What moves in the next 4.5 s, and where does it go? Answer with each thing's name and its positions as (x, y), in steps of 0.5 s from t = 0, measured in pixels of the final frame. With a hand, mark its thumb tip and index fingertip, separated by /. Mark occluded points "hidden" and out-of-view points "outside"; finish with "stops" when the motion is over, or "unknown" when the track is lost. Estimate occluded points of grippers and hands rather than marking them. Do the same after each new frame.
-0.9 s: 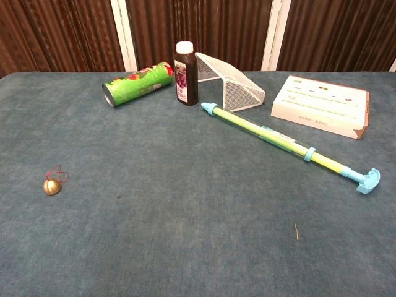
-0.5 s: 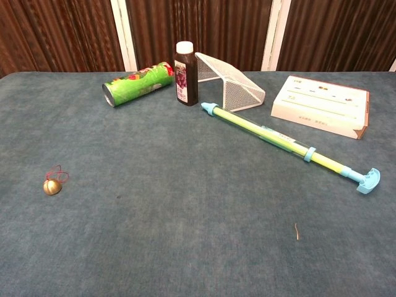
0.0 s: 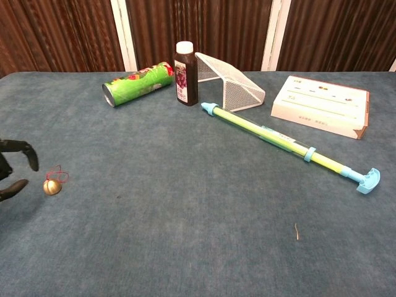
small brass bell with red cord: (53, 186) (53, 186) (53, 186) (53, 186) (52, 184) (50, 179) (37, 169) (51, 173) (52, 177) (51, 184)
left robot hand: (27, 181)/(36, 170) (43, 180)/(48, 173) (49, 181)/(52, 176) (49, 182)/(51, 178) (49, 180)/(49, 177) (47, 175)/(47, 172) (38, 165)/(38, 162) (47, 169)/(47, 166) (50, 173)/(49, 170) (41, 181)/(59, 143)

